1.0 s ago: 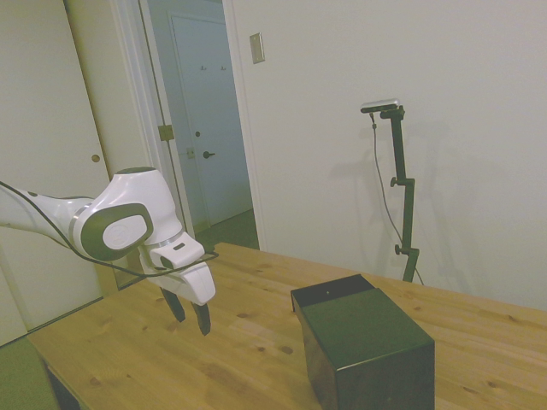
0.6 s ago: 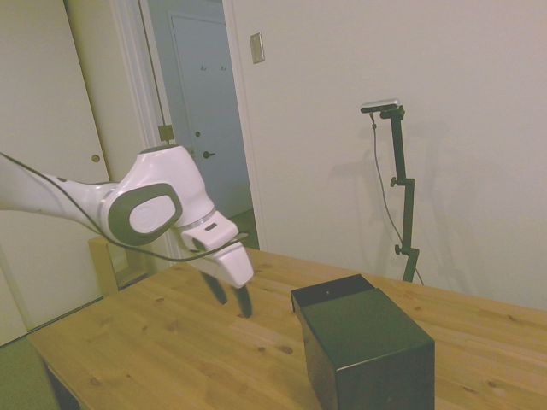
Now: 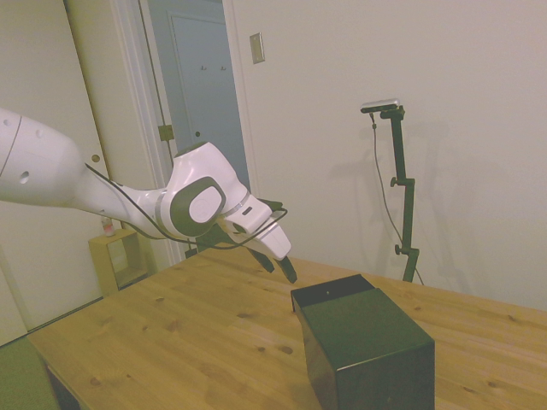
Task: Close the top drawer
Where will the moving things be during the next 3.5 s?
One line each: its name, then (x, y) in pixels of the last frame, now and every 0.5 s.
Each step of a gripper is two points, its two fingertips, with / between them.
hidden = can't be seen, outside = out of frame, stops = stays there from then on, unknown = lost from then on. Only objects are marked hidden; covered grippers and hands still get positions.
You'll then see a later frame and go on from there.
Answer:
black top drawer: (341, 308) (341, 308) (344, 312) (344, 312) (344, 313) (347, 316) (349, 320) hidden
gripper: (292, 278)/(272, 269) (321, 278)/(304, 266) (328, 279)/(313, 269) (327, 276)/(318, 269) (327, 276)/(326, 275) (330, 282)/(330, 282) (330, 290)/(330, 290) (331, 300)/(331, 300)

